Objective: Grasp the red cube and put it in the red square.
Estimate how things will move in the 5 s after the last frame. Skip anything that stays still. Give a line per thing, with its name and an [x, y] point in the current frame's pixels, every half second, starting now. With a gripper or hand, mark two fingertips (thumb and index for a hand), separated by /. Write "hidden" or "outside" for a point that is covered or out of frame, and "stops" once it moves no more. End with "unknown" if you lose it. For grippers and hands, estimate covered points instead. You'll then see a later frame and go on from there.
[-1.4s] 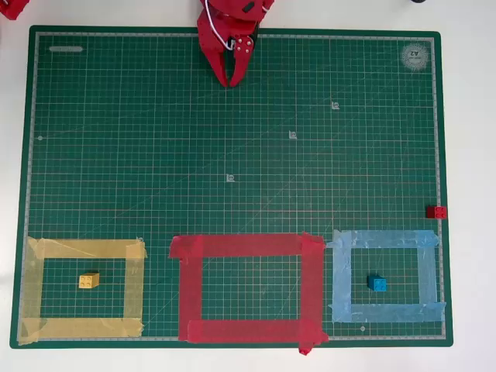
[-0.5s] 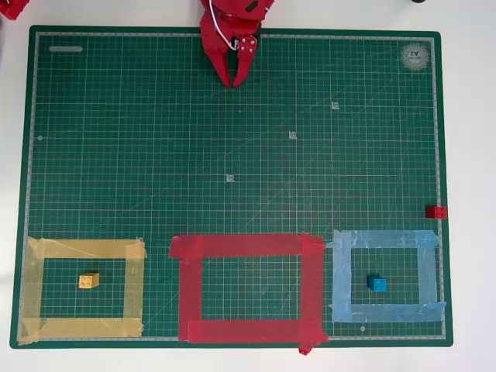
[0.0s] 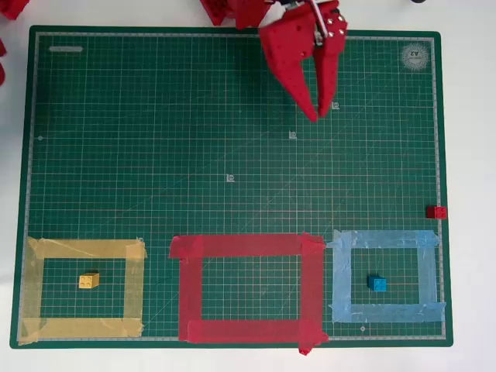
human hand: outside outside outside [113, 167]/[170, 153] [109, 173]/[166, 160] [105, 178]/[163, 167] [104, 182]/[162, 171] [111, 178]/[170, 166] [114, 177]/[175, 164] [109, 184]/[171, 169] [115, 184]/[176, 169]
gripper: [312, 116]/[314, 115] [396, 152]/[397, 150] [439, 189]/[440, 188] [458, 203]/[466, 194] [462, 210]/[477, 195] [458, 215]/[474, 200] [449, 220]/[464, 206] [433, 219]/[447, 205] [437, 212]/[450, 199] [439, 213]/[457, 195] [433, 216]/[452, 197]

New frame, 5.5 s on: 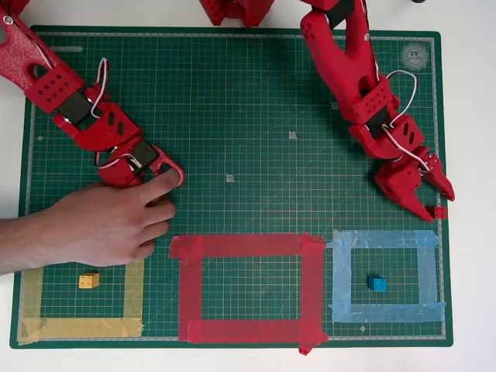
red cube: [436, 212] [436, 212] [436, 212] [436, 212] [435, 214] [427, 218] [400, 226] [333, 249] [252, 278] [239, 278] [240, 277]
human hand: [115, 188]/[177, 176] [116, 192]/[178, 179] [116, 194]/[178, 182] [116, 194]/[177, 183] [116, 194]/[174, 186] [116, 195]/[169, 191] outside outside outside outside outside
gripper: [437, 220]/[456, 201] [442, 223]/[460, 204] [437, 228]/[456, 210] [435, 227]/[454, 209] [435, 227]/[449, 213] [435, 227]/[445, 217] [438, 215]/[450, 205] [324, 266]/[342, 261] [240, 286]/[256, 286] [235, 285]/[250, 285] [236, 288]/[250, 288]

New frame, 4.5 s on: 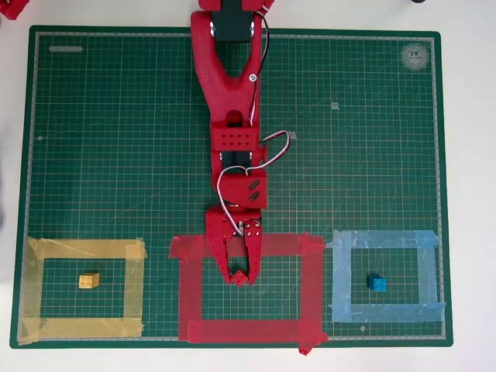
gripper: [235, 285]/[250, 285] [236, 288]/[250, 288] [236, 284]/[250, 284] [236, 283]/[251, 283] [236, 282]/[256, 281] [235, 285]/[260, 285] [228, 264]/[260, 265] [246, 145]/[248, 145] [239, 120]/[241, 120] [234, 89]/[236, 89] [231, 86]/[232, 87]

